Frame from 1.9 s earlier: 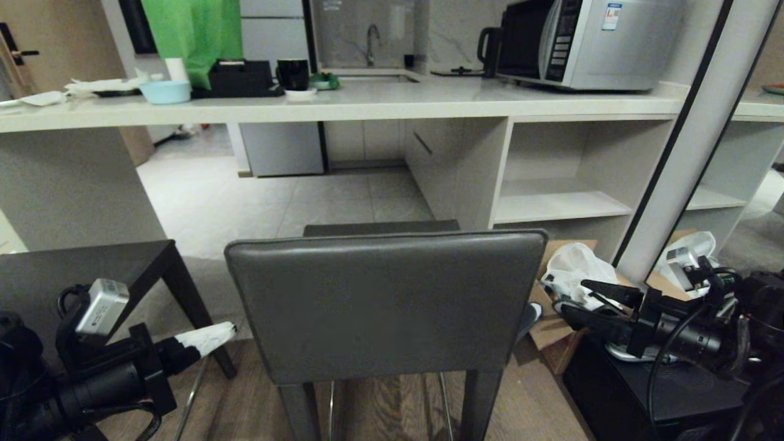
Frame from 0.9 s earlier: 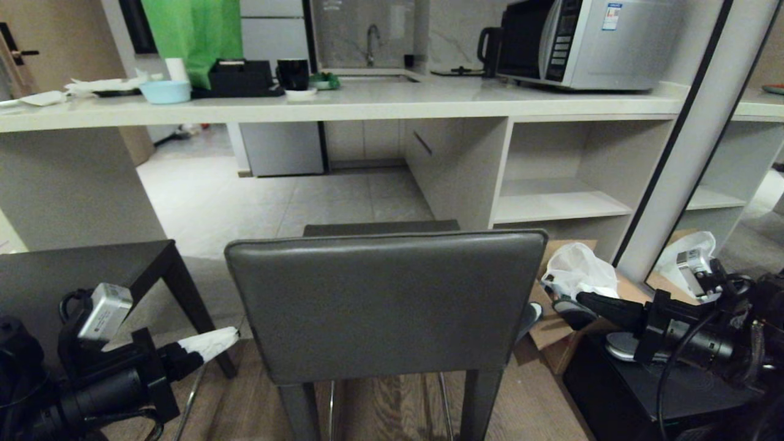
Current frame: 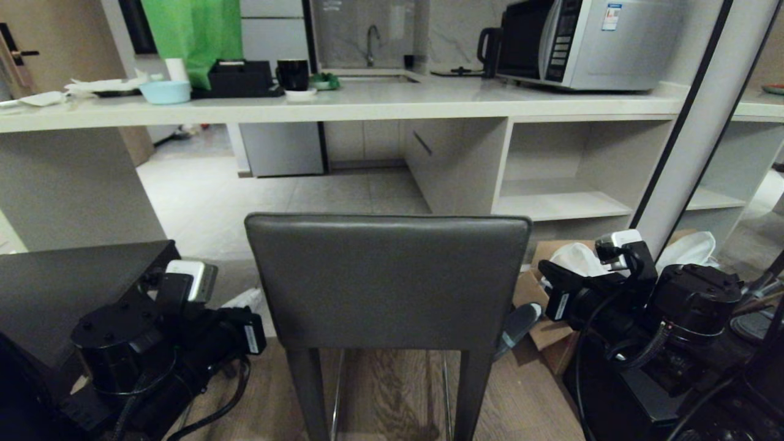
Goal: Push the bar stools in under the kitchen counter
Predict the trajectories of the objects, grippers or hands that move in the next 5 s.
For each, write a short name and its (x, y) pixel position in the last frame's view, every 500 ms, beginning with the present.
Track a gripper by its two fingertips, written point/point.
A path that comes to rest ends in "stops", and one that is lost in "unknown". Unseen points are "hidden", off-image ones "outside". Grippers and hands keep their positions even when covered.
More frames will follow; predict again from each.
dark grey bar stool: (388, 310) (388, 310) (388, 310) (390, 307) (379, 302) (376, 300) (377, 300) (375, 302) (372, 303) stops
robot's left gripper: (266, 282)/(268, 282) (216, 276)/(218, 276) (269, 262)/(271, 262) (293, 269)/(294, 270) (297, 276)/(299, 277) (299, 280)/(300, 280) (299, 283)/(301, 284) (297, 284)/(299, 284) (298, 284)/(300, 285) (296, 286)/(298, 286) (292, 293)/(294, 293)
robot's right gripper: (546, 250)/(547, 250) (540, 245)/(541, 245) (519, 243)/(520, 243) (506, 235)/(507, 235) (479, 216)/(480, 216) (469, 214)/(470, 214) (466, 220)/(466, 220) (465, 221)/(465, 221) (463, 219)/(464, 219) (464, 215)/(465, 215) (466, 225)/(467, 224)

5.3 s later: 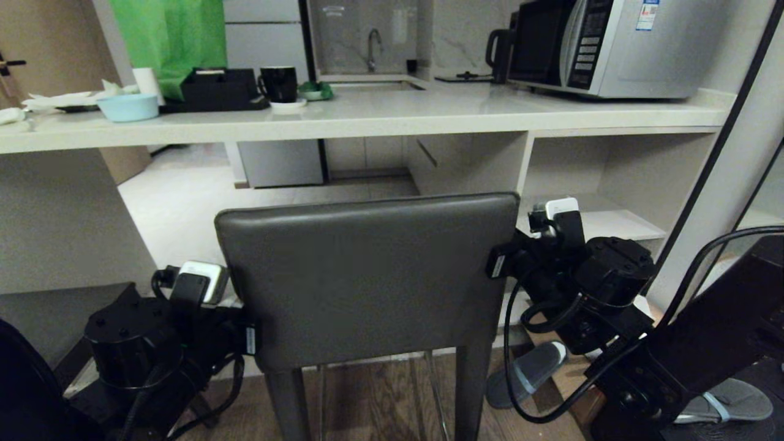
dark grey bar stool: (368, 307) (392, 323) (386, 323) (377, 316) (371, 310) stops
robot's left gripper: (289, 290)/(291, 291) (333, 365)/(335, 367) (334, 353)/(336, 354) (307, 316)/(309, 317) (288, 297)/(290, 297) (261, 307)/(263, 307) (268, 306)/(271, 307) (275, 293)/(278, 293) (289, 308)/(292, 309) (226, 316)/(228, 316) (228, 318)/(230, 317)
robot's right gripper: (469, 231)/(470, 230) (492, 246)/(493, 246) (492, 255)/(493, 254) (462, 264)/(463, 264) (463, 261)/(464, 260) (514, 216)/(515, 215) (504, 191)/(504, 190) (490, 199)/(491, 199) (483, 206)/(484, 206) stops

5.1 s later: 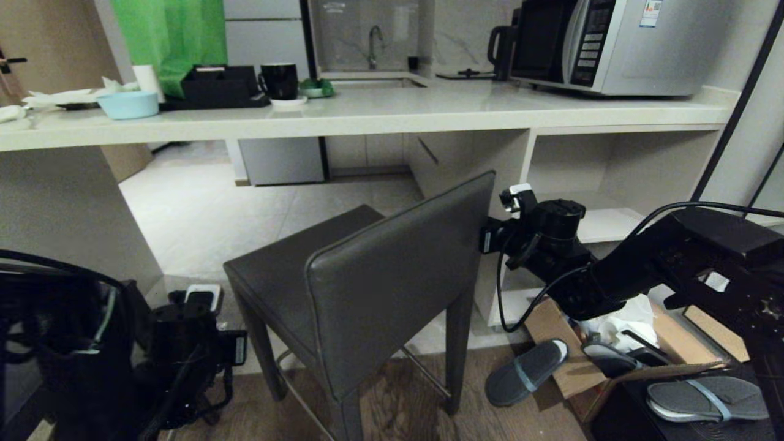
dark grey bar stool: (369, 305) (372, 301) (372, 294) (360, 292) (357, 292) (338, 292) (318, 307) (317, 311) (317, 311) (335, 311) (335, 308)
robot's left gripper: (234, 316)/(236, 316) (265, 288)/(267, 288) (276, 260)/(277, 260) (289, 240)/(290, 240) (294, 225)/(295, 225) (279, 208)/(280, 208) (222, 205)/(223, 205) (186, 235)/(188, 235) (172, 254)/(174, 254) (242, 254)/(244, 254) (241, 246)/(243, 246)
robot's right gripper: (485, 204)/(486, 204) (483, 210)/(484, 210) (464, 222)/(465, 221) (456, 230)/(456, 230) (452, 239)/(453, 239) (452, 233)/(453, 232) (447, 233)/(447, 233) (450, 232)/(451, 232) (452, 233)/(453, 232) (455, 233)/(456, 233) (446, 236)/(447, 235)

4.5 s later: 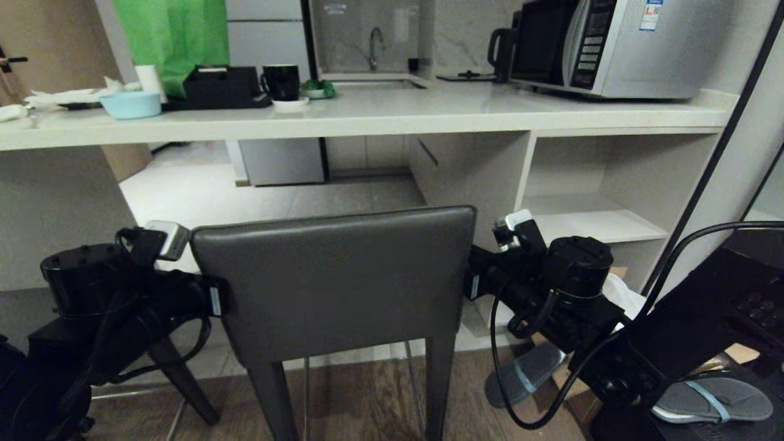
robot's left gripper: (244, 254)/(245, 254) (241, 244)/(242, 244) (259, 240)/(261, 240) (261, 238)/(263, 239) (259, 242)/(261, 242) (259, 242)/(260, 242) (260, 240)/(262, 240) (249, 242)/(250, 242) (175, 248)/(177, 248) (143, 241)/(145, 241) outside/(1, 212)
robot's right gripper: (455, 233)/(456, 233) (445, 236)/(446, 236) (438, 231)/(439, 230) (440, 229)/(441, 228) (441, 231)/(442, 230) (443, 234)/(444, 234) (444, 237)/(445, 236) (452, 236)/(453, 235) (509, 225)/(510, 225) (538, 223)/(539, 223) (710, 167)/(712, 166)

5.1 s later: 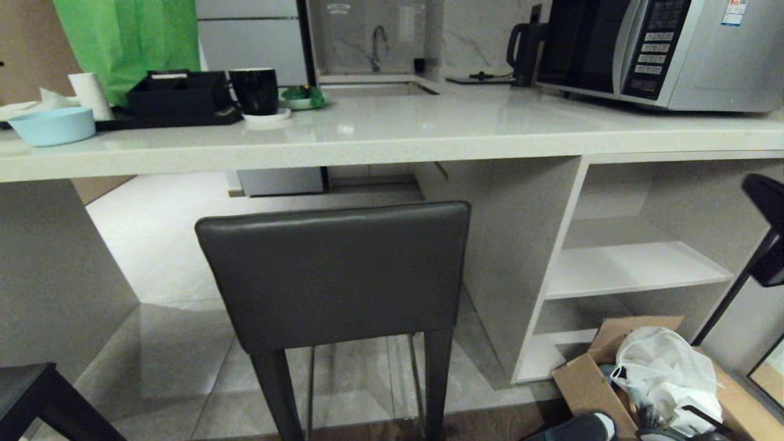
dark grey bar stool: (338, 303) (338, 303) (338, 303) (338, 303) (342, 293) (348, 272) (353, 252) (363, 241) (381, 239) (405, 238) (430, 236)
robot's right gripper: (748, 162)/(750, 162) outside outside outside stops

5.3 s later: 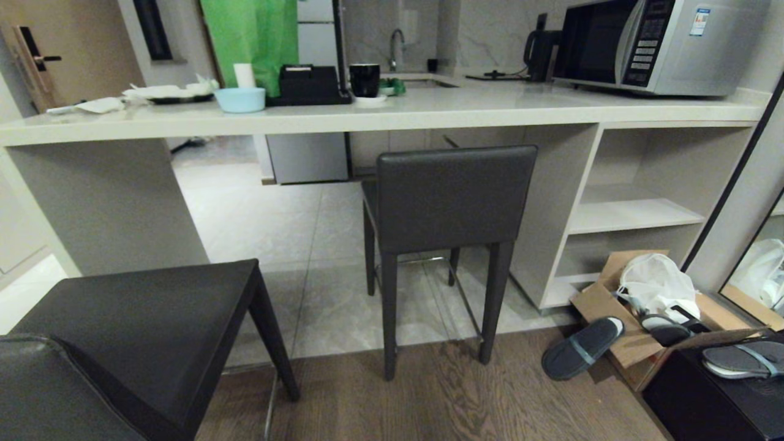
dark grey bar stool: (443, 235) (440, 224) (450, 223) (478, 223) (510, 222) (538, 222) (560, 222) (567, 222) stops
robot's left gripper: outside outside outside outside outside outside outside outside (18, 428)/(21, 429) (61, 433)/(64, 434) (99, 439)/(101, 440)
robot's right gripper: outside outside outside outside outside outside outside outside (781, 361)/(782, 361) (615, 283)/(616, 282) (523, 277)/(525, 277)

